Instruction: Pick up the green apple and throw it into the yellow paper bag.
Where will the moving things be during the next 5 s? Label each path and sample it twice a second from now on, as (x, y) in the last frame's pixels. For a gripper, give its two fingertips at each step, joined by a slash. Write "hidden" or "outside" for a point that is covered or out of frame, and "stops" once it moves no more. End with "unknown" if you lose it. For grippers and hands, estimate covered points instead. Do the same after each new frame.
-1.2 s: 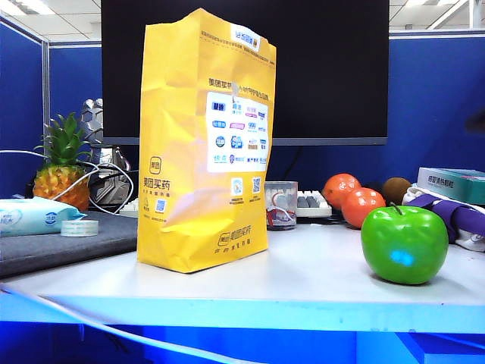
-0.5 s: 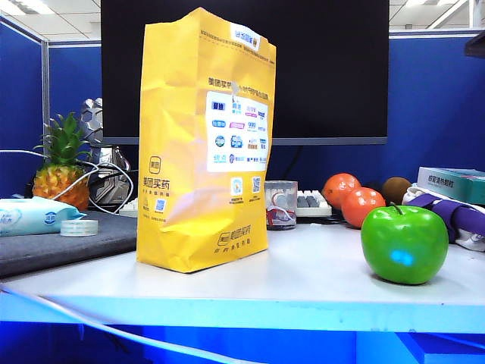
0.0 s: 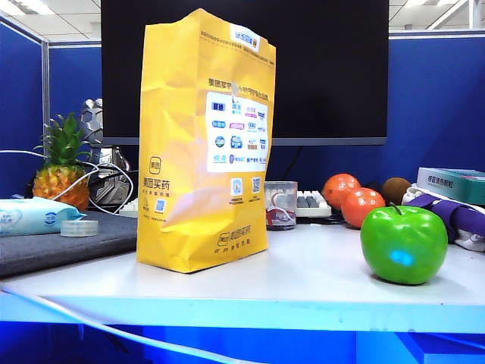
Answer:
green apple: (405, 244) (405, 244) (404, 244) (398, 242) (383, 224) (373, 124) hidden hidden (229, 0) hidden hidden
robot's left gripper: outside outside outside (140, 27)/outside (147, 24)/outside outside outside outside outside outside outside
robot's right gripper: outside (425, 114)/outside (388, 168)/(443, 181) (374, 217)/(427, 226) (369, 223)/(412, 230) (357, 113)/(397, 124) outside outside outside outside outside

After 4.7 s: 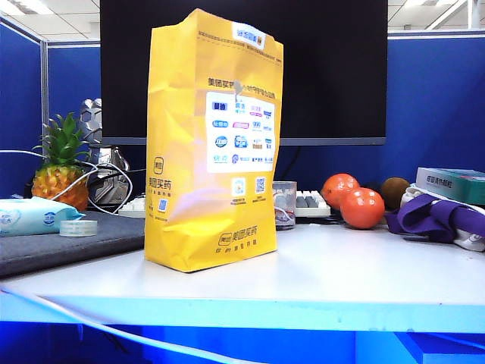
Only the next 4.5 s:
robot's right gripper: outside outside (412, 28)/(413, 29) outside outside (424, 4)/(424, 5) (473, 89)/(474, 89) outside outside outside

